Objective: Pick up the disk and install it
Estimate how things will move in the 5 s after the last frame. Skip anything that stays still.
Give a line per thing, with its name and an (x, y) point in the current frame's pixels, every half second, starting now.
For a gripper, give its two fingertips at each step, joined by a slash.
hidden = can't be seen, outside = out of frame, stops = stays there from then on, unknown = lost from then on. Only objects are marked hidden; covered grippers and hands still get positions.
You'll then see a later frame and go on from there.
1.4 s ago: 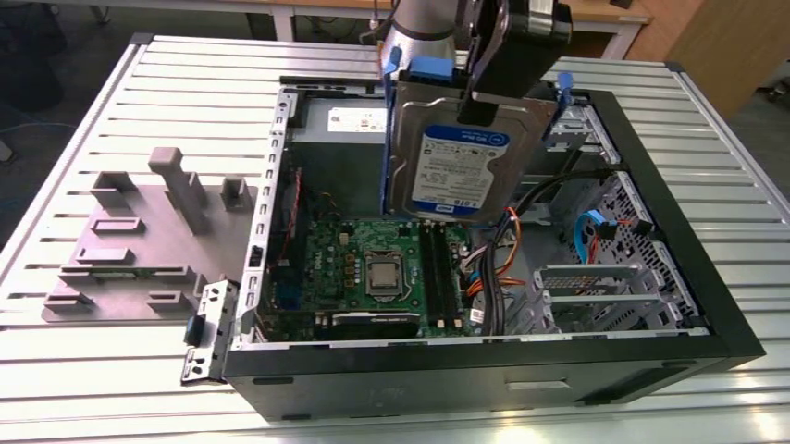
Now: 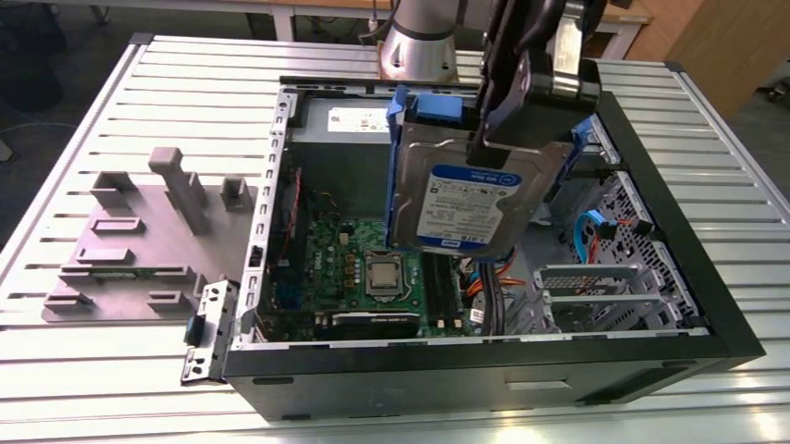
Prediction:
hard disk in blue caddy: (474, 187) (477, 195) (480, 203) (482, 206) (484, 207) (491, 207) (506, 207) (527, 207) (548, 207) (575, 208) (600, 209)
gripper: (491, 135)/(493, 164) (494, 145)/(496, 174) (496, 153)/(498, 183) (498, 155)/(500, 185) (498, 155)/(501, 185) (504, 155)/(507, 185) (526, 155)/(531, 184) (546, 154)/(552, 184) (570, 154)/(577, 183) (599, 154)/(607, 183) (627, 154)/(637, 182)

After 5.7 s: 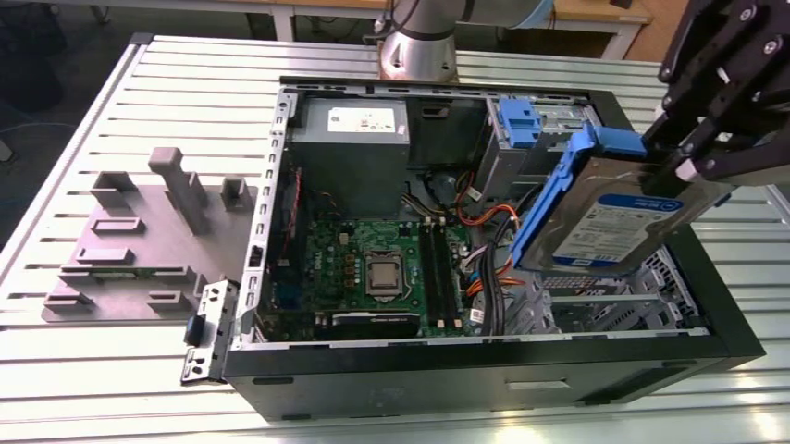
hard disk in blue caddy: (626, 210) (633, 212) (640, 215) (647, 217) (651, 220) (654, 223) (656, 226) (659, 228) stops
gripper: (653, 156)/(665, 184) (664, 158)/(677, 186) (672, 160)/(686, 188) (678, 162)/(693, 190) (684, 163)/(699, 191) (689, 165)/(706, 193) (693, 168)/(710, 196) (694, 172)/(711, 201) stops

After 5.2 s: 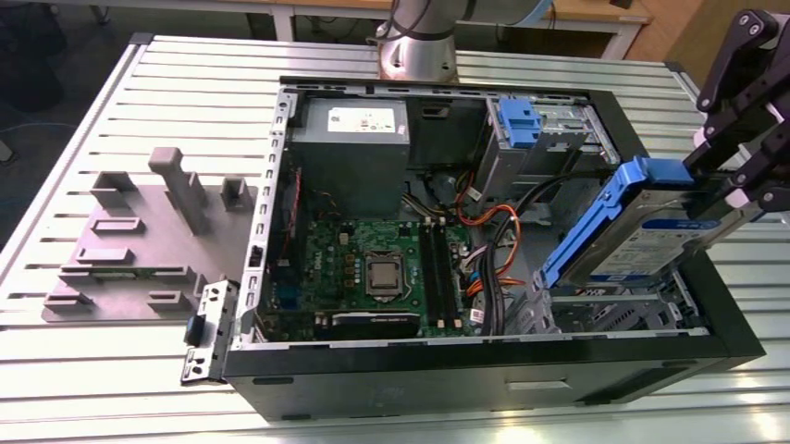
hard disk in blue caddy: (659, 232) (659, 232) (658, 233) (657, 234) (656, 235) (654, 237) (649, 241) (643, 247) (636, 253) (632, 257) (629, 259)
gripper: (692, 176)/(709, 205) (691, 178)/(707, 206) (691, 178)/(707, 207) (690, 180)/(706, 208) (688, 182)/(703, 210) (686, 184)/(701, 212) (682, 189)/(696, 217) (675, 197)/(689, 224) (669, 204)/(682, 232) (662, 212)/(675, 239) (656, 219)/(669, 246)

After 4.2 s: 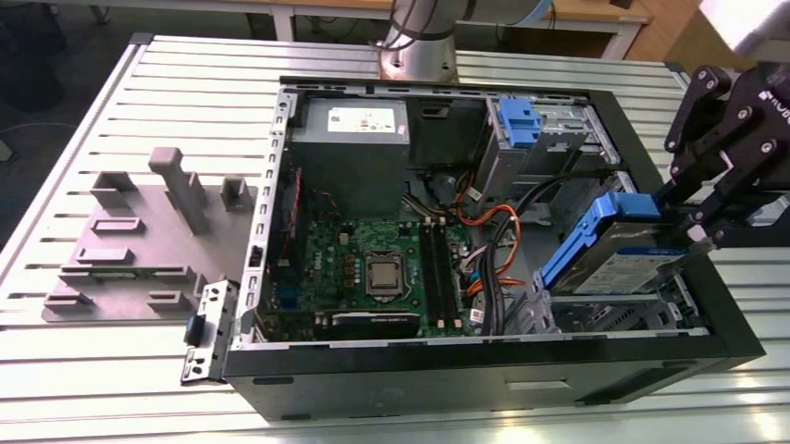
hard disk in blue caddy: (633, 255) (630, 258) (627, 260) (624, 263) (621, 266) (617, 270) (612, 274) (608, 278) (603, 282) stops
gripper: (666, 207)/(679, 235) (660, 215)/(672, 242) (654, 221)/(667, 248) (654, 221)/(666, 248) (651, 225)/(663, 252) (645, 232)/(657, 258) (640, 238)/(651, 263) (637, 242)/(647, 267) (632, 247)/(643, 272) stops

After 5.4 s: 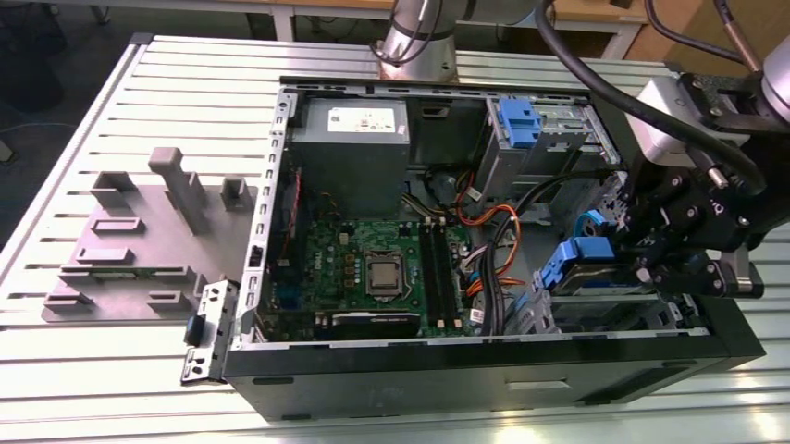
hard disk in blue caddy: (600, 285) (598, 286) (595, 289) (592, 292) (589, 295) (586, 298) (583, 302) stops

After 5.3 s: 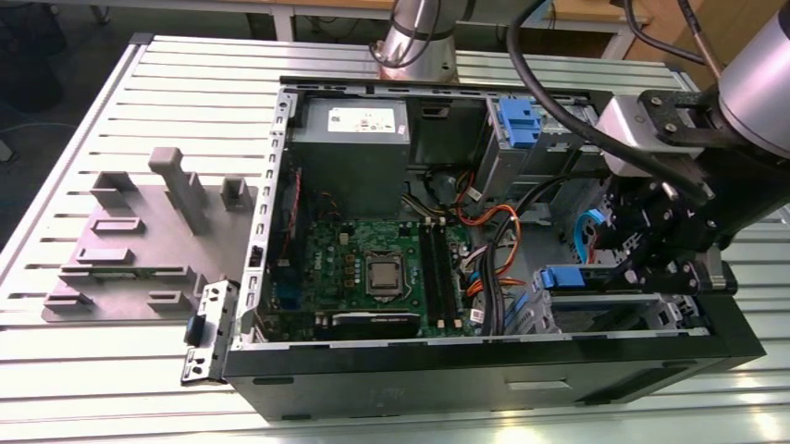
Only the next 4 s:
gripper: (618, 247)/(630, 278) (623, 240)/(636, 272) (628, 234)/(642, 266) (628, 232)/(641, 263) (625, 226)/(638, 257) (624, 223)/(637, 254) (622, 218)/(634, 248) stops

